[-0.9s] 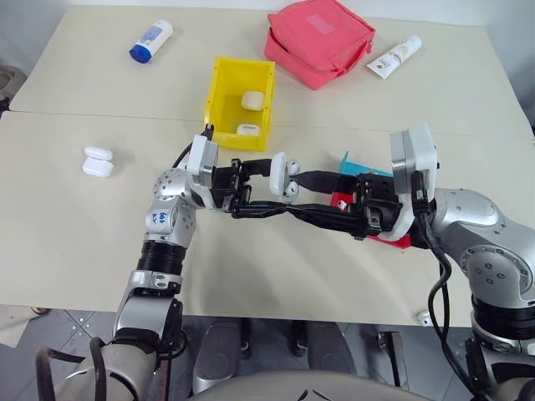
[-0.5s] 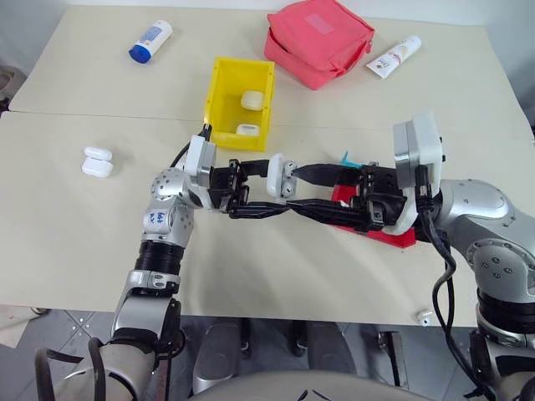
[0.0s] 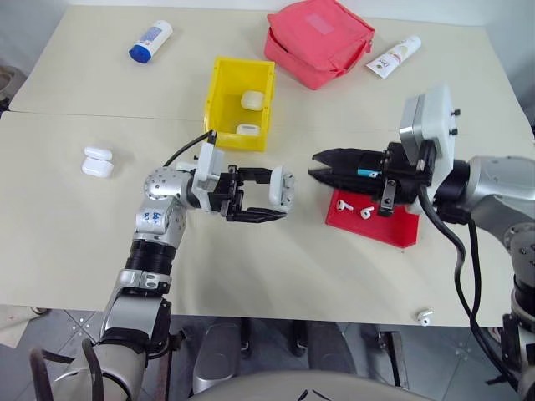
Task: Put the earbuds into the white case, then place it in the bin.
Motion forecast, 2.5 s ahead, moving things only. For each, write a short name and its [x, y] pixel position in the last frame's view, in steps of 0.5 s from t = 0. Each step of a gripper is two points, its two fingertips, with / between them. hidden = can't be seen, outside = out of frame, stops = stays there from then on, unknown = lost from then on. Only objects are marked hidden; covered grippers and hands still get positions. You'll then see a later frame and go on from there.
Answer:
white earbud charging case: [282, 189] [295, 183] [292, 165] [281, 127] [258, 114] [240, 116]
left gripper: [284, 176]/[287, 215] [295, 166]/[299, 204] [290, 151]/[295, 187] [276, 116]/[288, 150] [250, 92]/[272, 123] [239, 77]/[266, 109]
right gripper: [312, 157]/[308, 171] [284, 164]/[284, 168] [331, 150]/[328, 159] [368, 163]/[353, 200] [374, 167]/[351, 210] [374, 164]/[348, 206]

